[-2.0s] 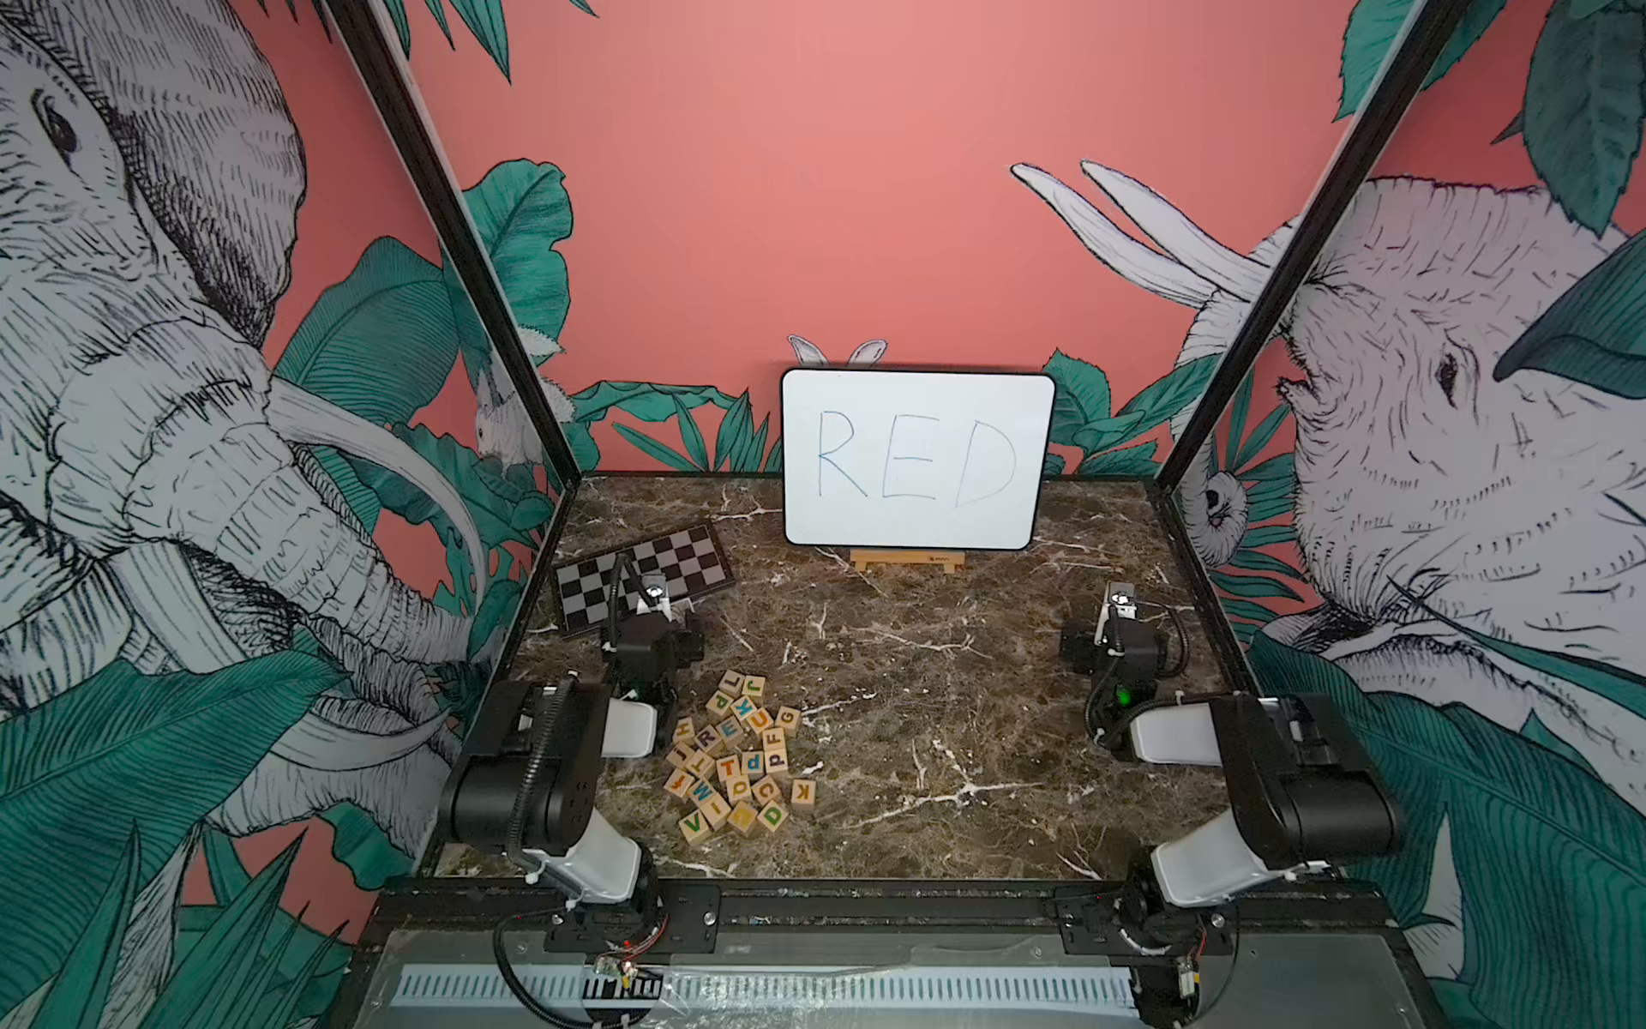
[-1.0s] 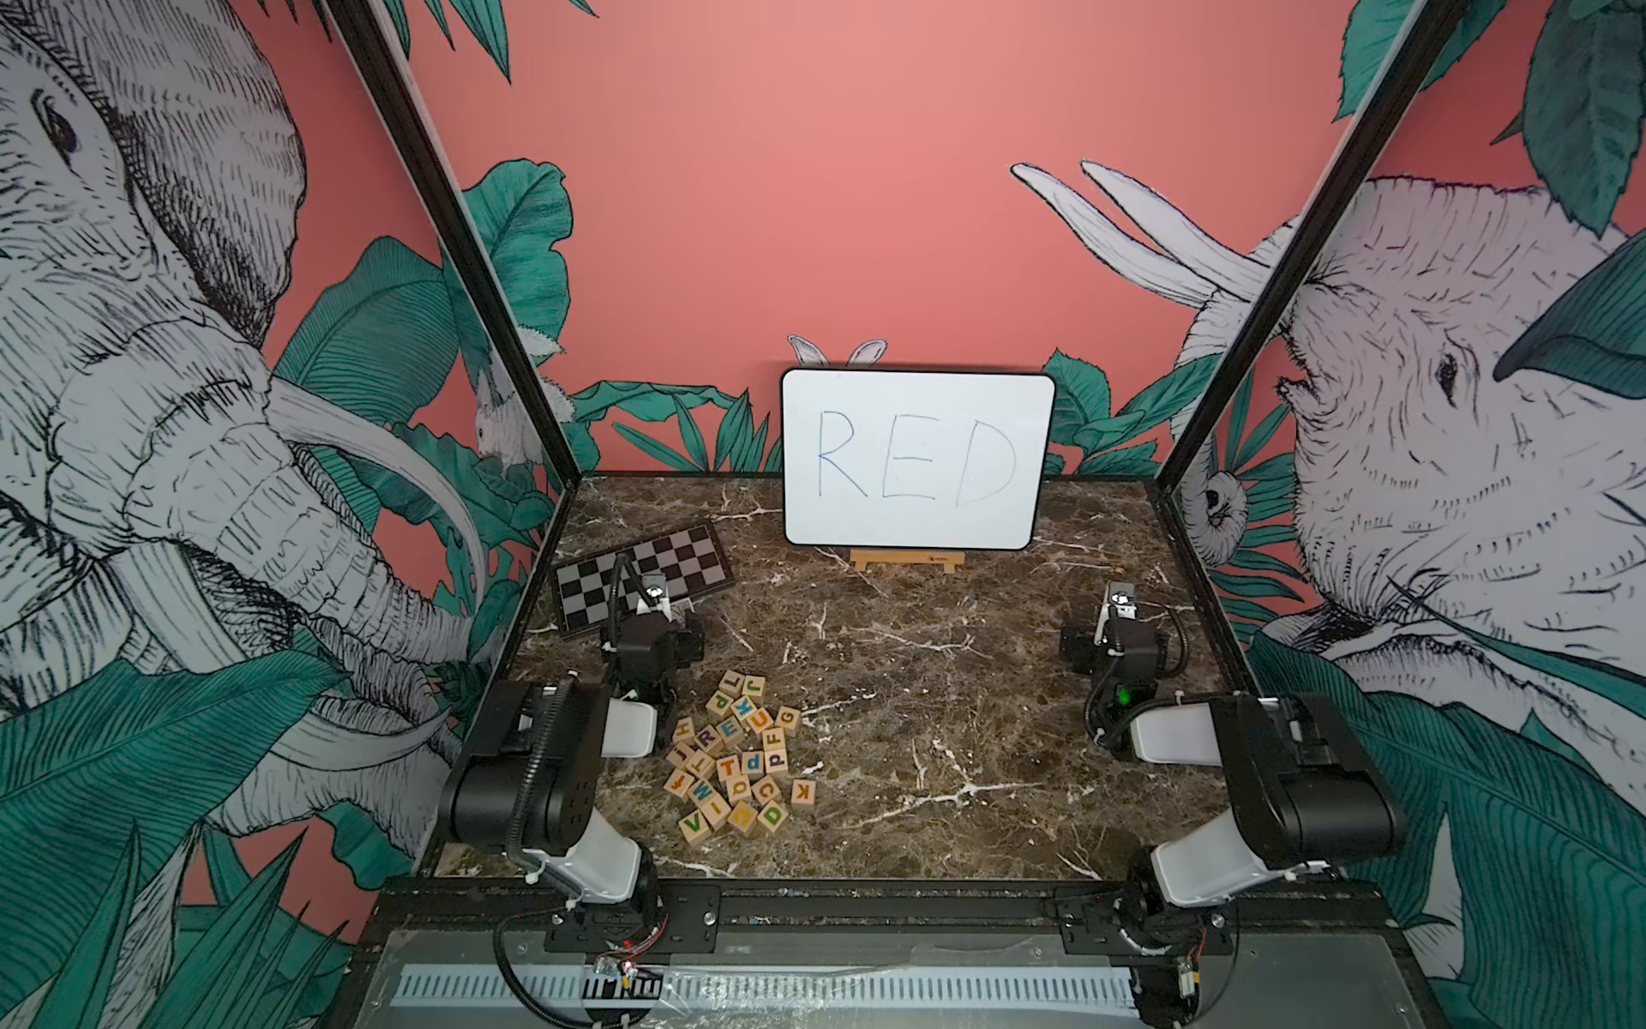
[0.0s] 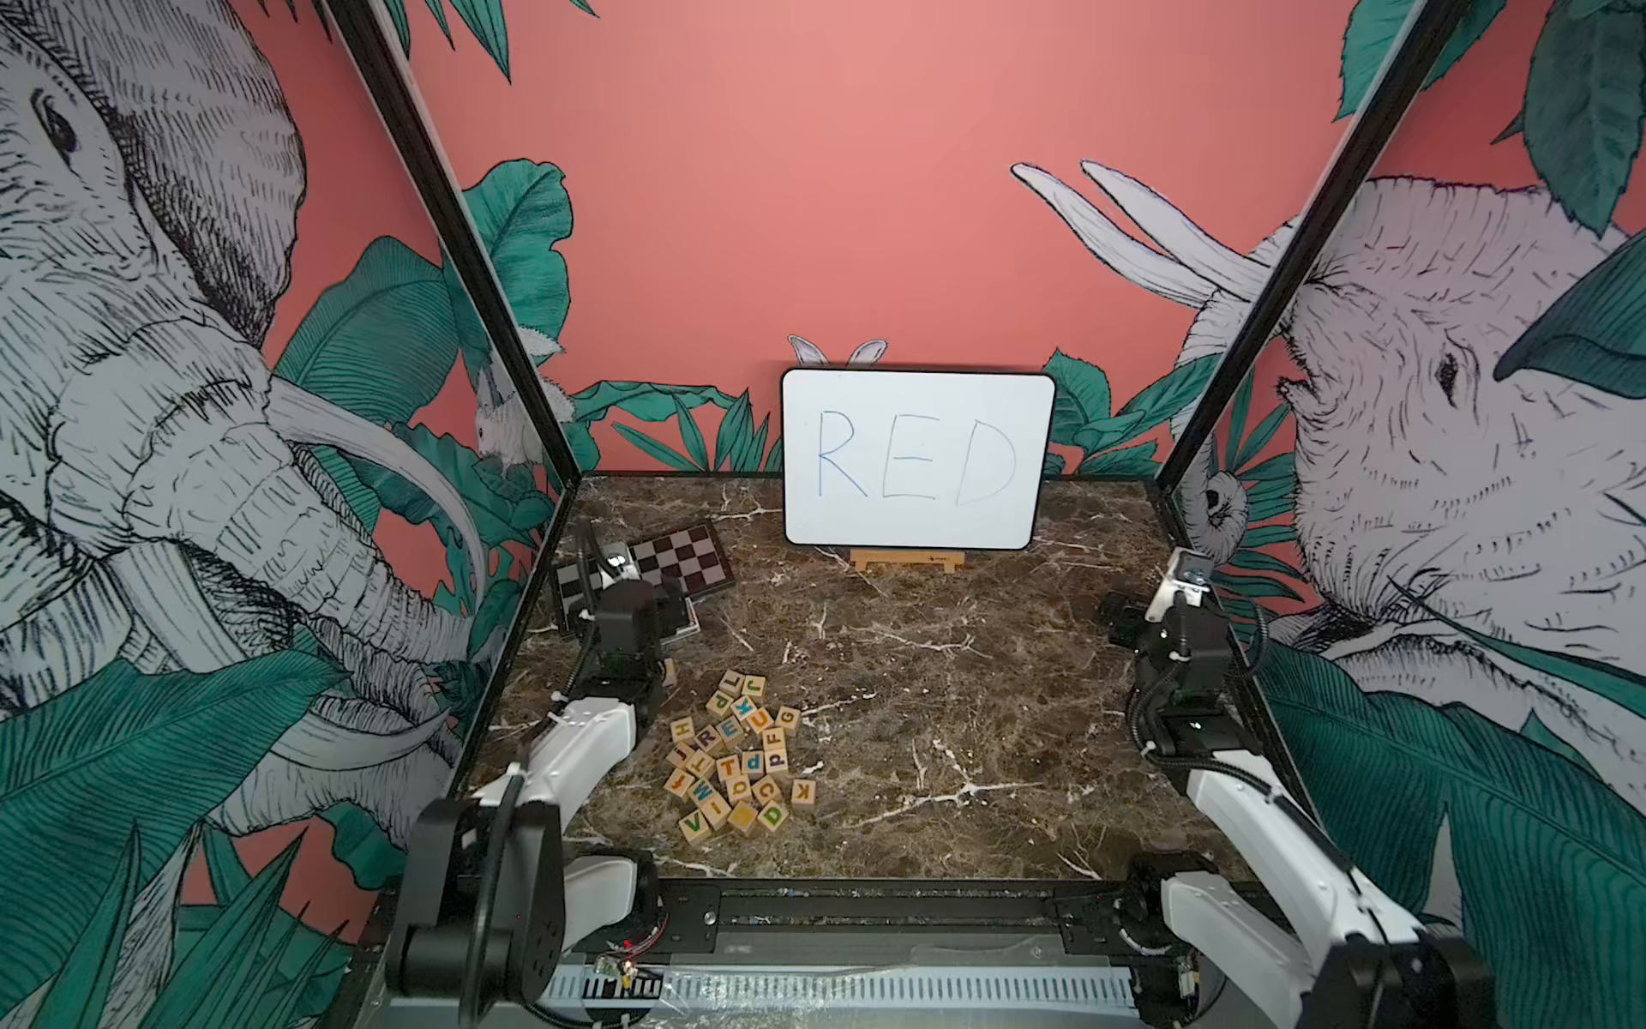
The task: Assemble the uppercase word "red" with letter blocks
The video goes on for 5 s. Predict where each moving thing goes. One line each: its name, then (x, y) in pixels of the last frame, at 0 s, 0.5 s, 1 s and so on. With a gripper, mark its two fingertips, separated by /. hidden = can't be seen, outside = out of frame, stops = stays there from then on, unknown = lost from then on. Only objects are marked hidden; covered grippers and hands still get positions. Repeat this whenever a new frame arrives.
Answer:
robot's left gripper: (593, 598)/(659, 581) (628, 640)/(680, 609) (665, 687)/(713, 661) (675, 708)/(717, 681) (693, 729)/(719, 713) (686, 733)/(706, 722) (688, 739)/(710, 727) stops
robot's right gripper: (1118, 574)/(1188, 594) (1078, 614)/(1136, 636) (953, 653)/(1006, 643) (922, 674)/(967, 652) (921, 678)/(962, 657) (921, 679)/(962, 658) (920, 681)/(962, 659) (919, 685)/(960, 662) stops

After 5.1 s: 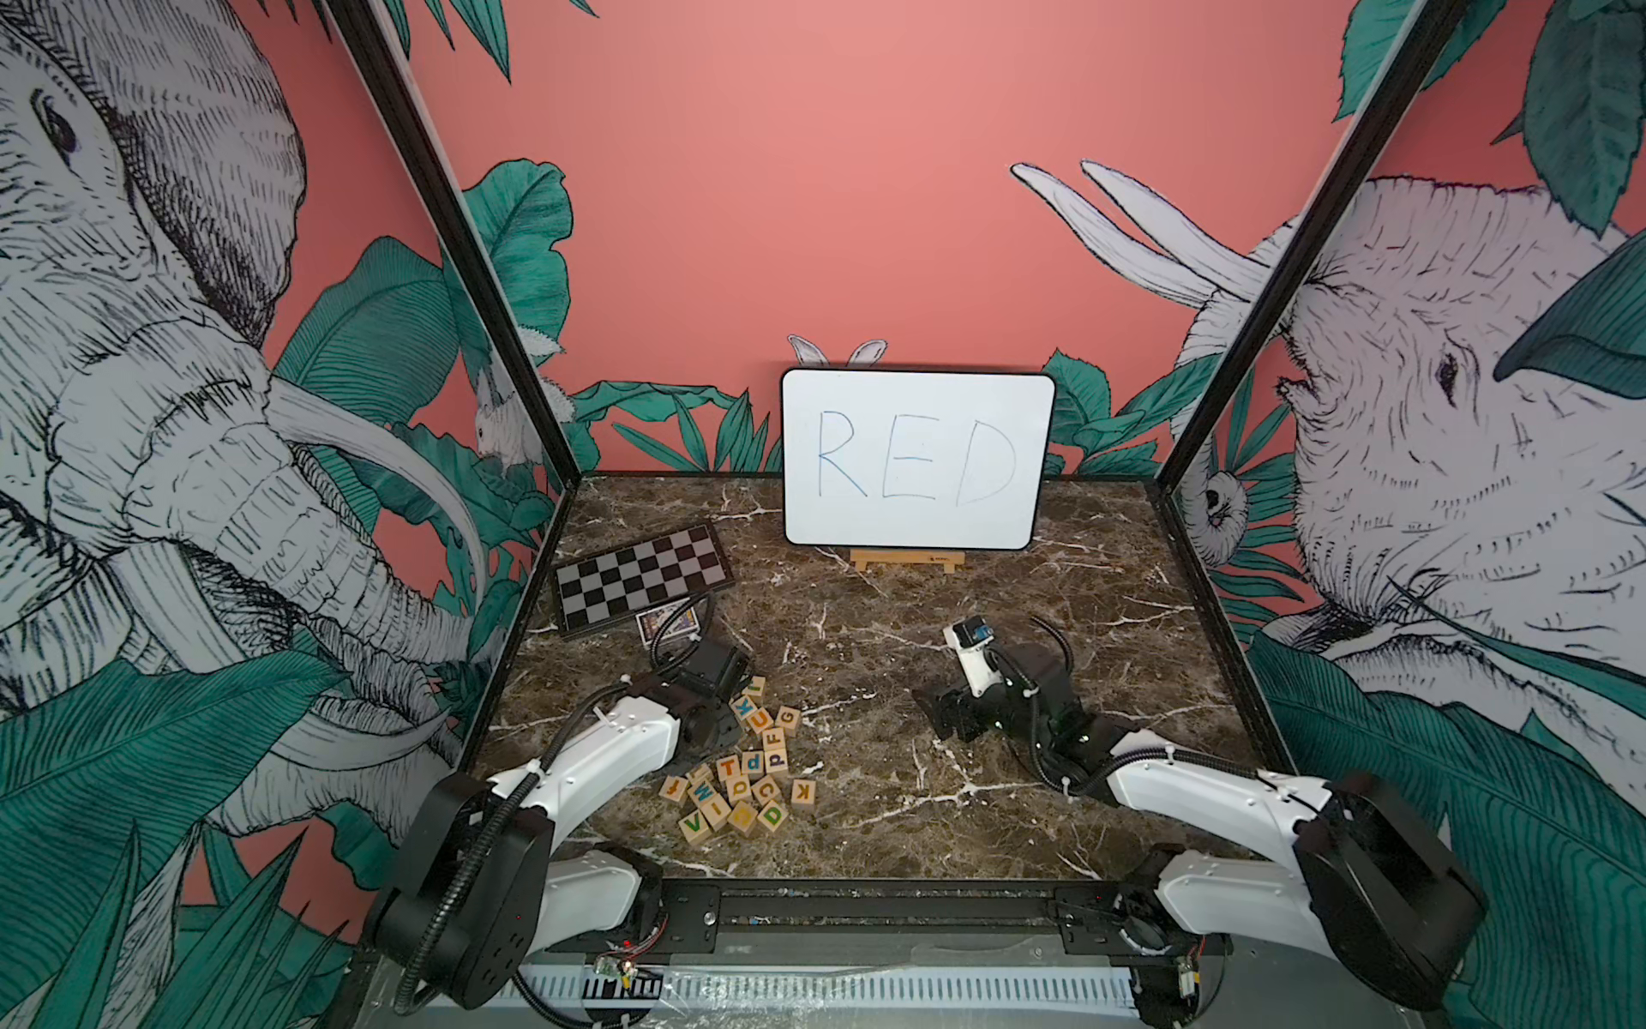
robot's left gripper: (695, 747)/(716, 734) (700, 743)/(717, 733) (700, 695)/(719, 689) (788, 680)/(807, 679) (823, 663)/(841, 662) (848, 643)/(865, 642) (861, 621)/(878, 620) (856, 627)/(874, 626) (853, 629)/(877, 628) (811, 617)/(843, 615) (680, 711)/(747, 696)
robot's right gripper: (913, 694)/(953, 671) (912, 696)/(952, 672) (916, 687)/(957, 663) (944, 701)/(990, 668) (963, 697)/(1016, 672) (988, 684)/(1047, 667) (988, 687)/(1046, 670) (984, 690)/(1042, 672) (978, 696)/(1034, 676) (972, 698)/(1028, 677) (964, 698)/(1018, 673)

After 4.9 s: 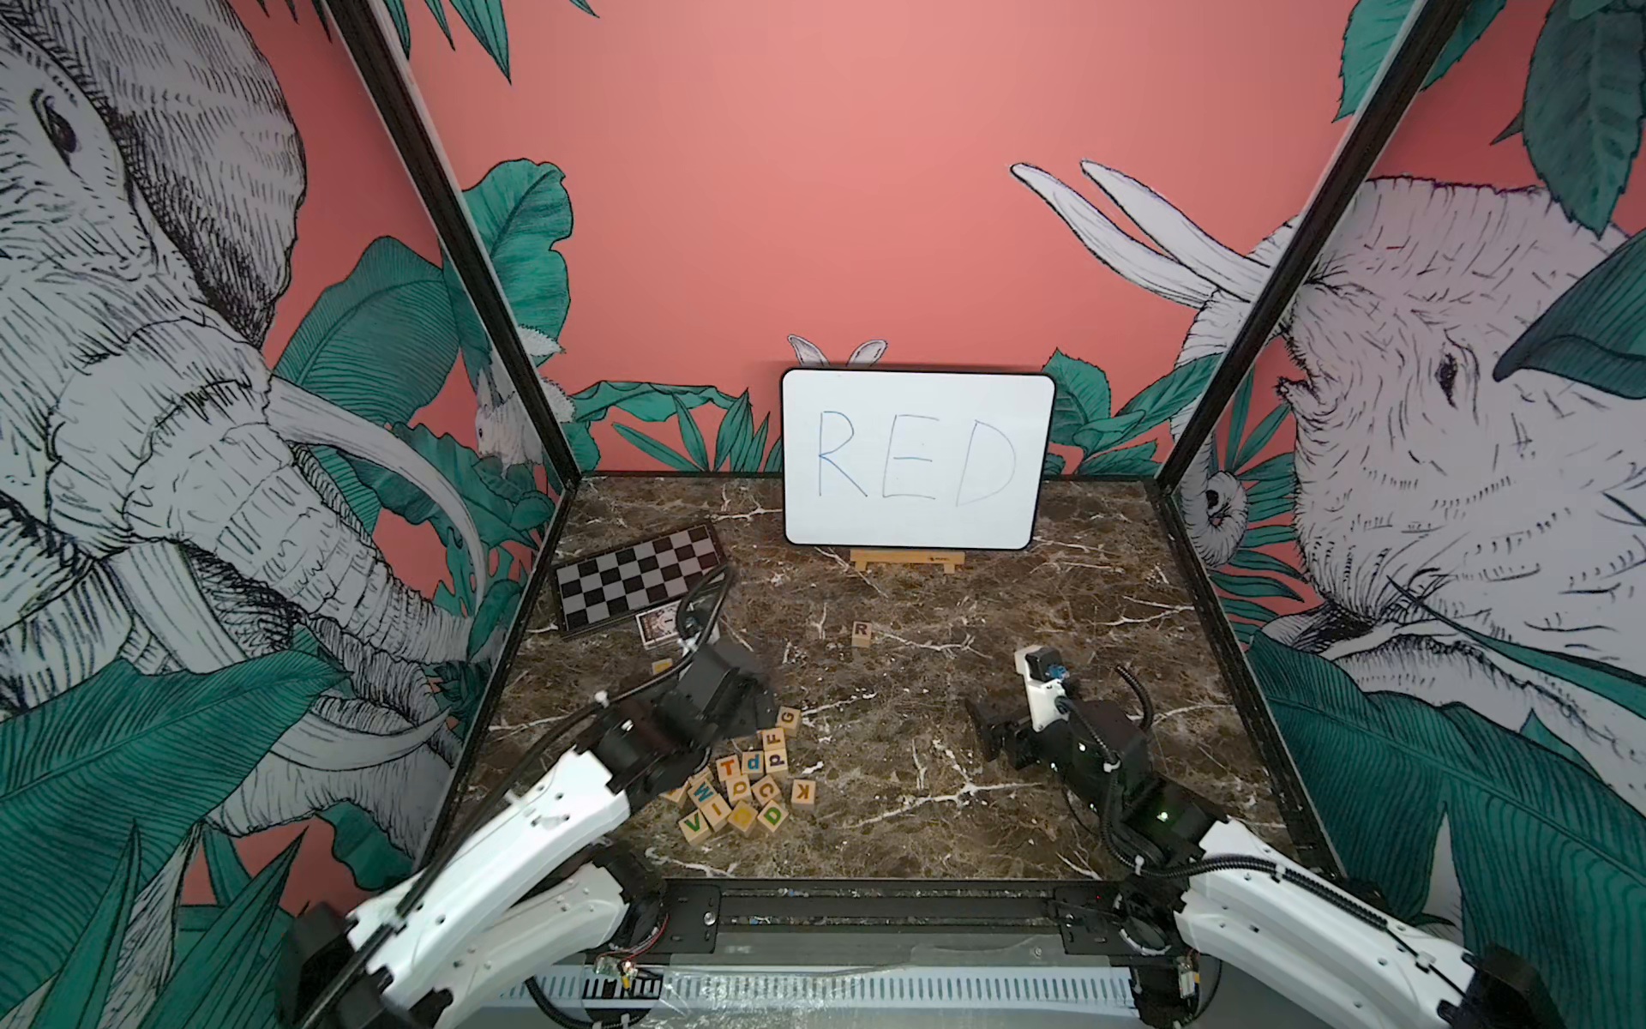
robot's left gripper: (693, 693)/(761, 681) (681, 719)/(743, 708) (704, 723)/(753, 721) (713, 727)/(760, 725) (722, 729)/(763, 723) (713, 728)/(749, 718) stops
robot's right gripper: (967, 700)/(1022, 676) (966, 693)/(1020, 677) (977, 685)/(1034, 673) (980, 690)/(1037, 676) (988, 689)/(1046, 674) (993, 690)/(1051, 675) (997, 706)/(1056, 692) stops

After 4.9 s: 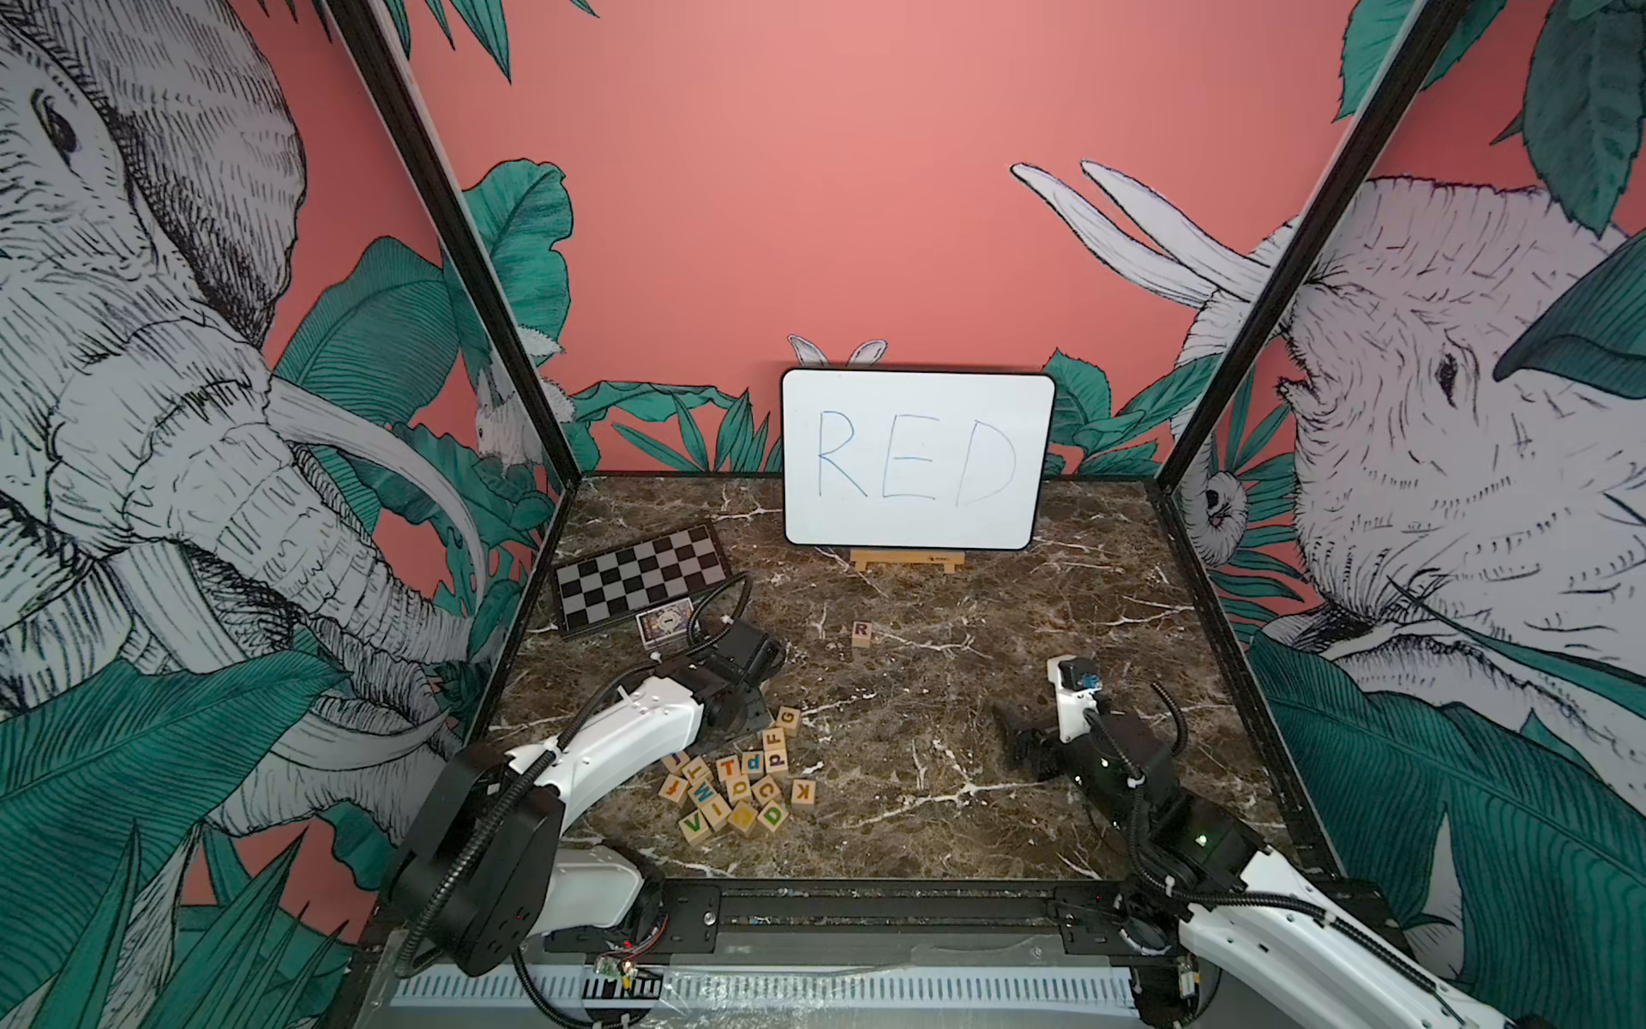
robot's left gripper: (719, 727)/(749, 713) (716, 729)/(745, 715) (710, 731)/(740, 718) (713, 733)/(745, 718) (715, 736)/(744, 723) (715, 737)/(739, 727) (718, 736)/(735, 729) (707, 736)/(736, 726) (723, 728)/(740, 724) (720, 712)/(738, 708) (714, 689)/(732, 685)

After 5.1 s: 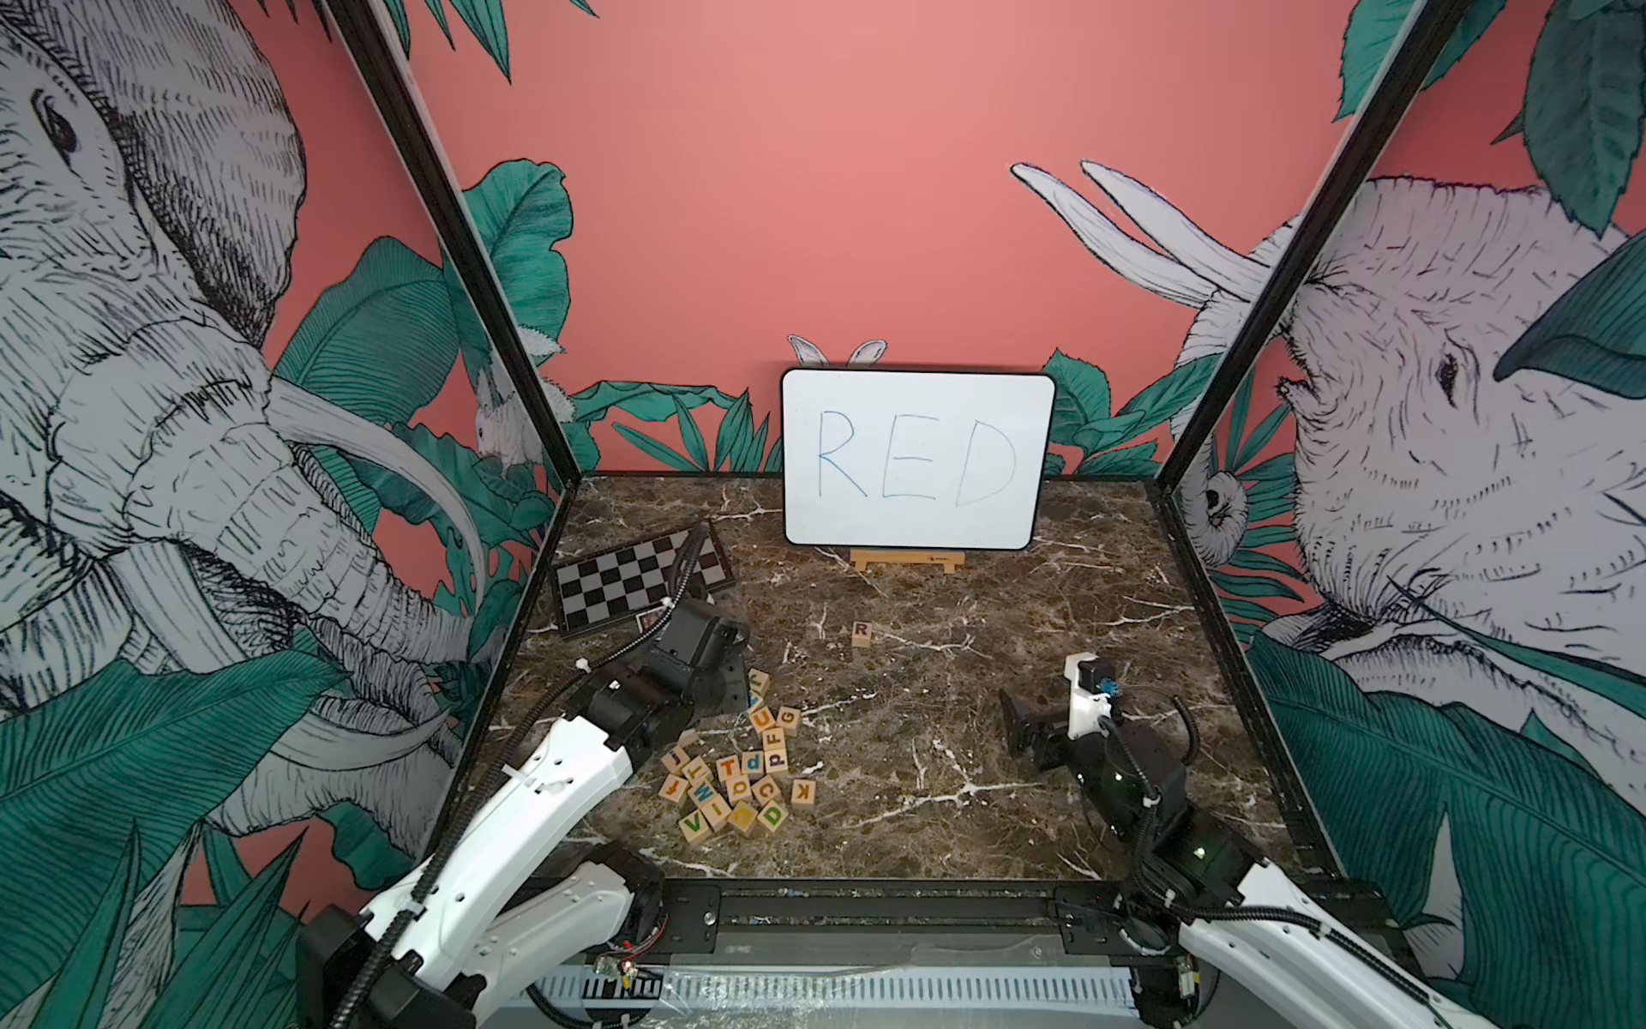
robot's left gripper: (716, 678)/(735, 674) (771, 651)/(790, 651) (810, 642)/(828, 644) (897, 641)/(914, 644) (911, 638)/(927, 640) (893, 630)/(908, 632) (891, 632)/(906, 634) (886, 629)/(902, 631) (884, 630)/(900, 631) (881, 630)/(902, 632) (885, 622)/(911, 624)
robot's right gripper: (1002, 690)/(1061, 679) (972, 677)/(1030, 663) (980, 684)/(1039, 670) (1002, 699)/(1062, 693) stops

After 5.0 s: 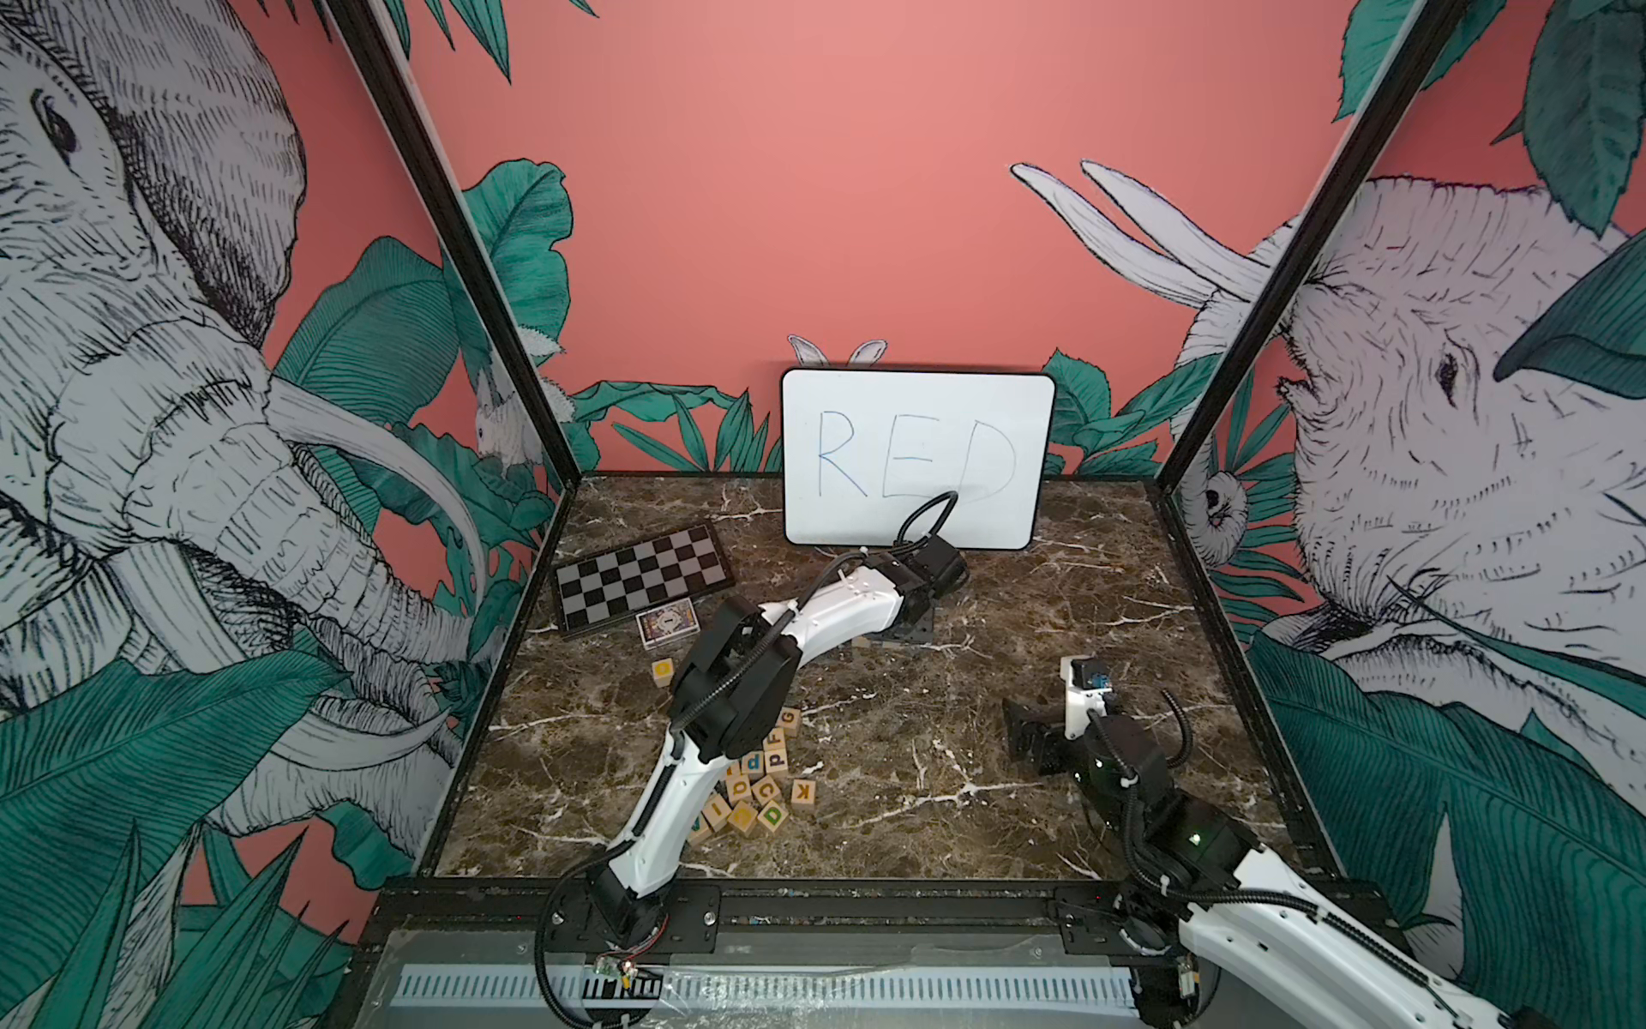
robot's left gripper: (884, 624)/(910, 626) (860, 606)/(888, 607) (786, 669)/(818, 666) (762, 708)/(793, 700) (782, 710)/(813, 703) (791, 655)/(843, 662) (736, 633)/(796, 635) (712, 639)/(765, 635) stops
robot's right gripper: (1005, 700)/(1065, 695) (1003, 699)/(1064, 694) (1001, 699)/(1060, 696) (988, 709)/(1044, 700) (990, 712)/(1046, 701) (984, 694)/(1040, 684) (963, 701)/(1002, 693) (865, 761)/(903, 733) (766, 821)/(797, 783) stops

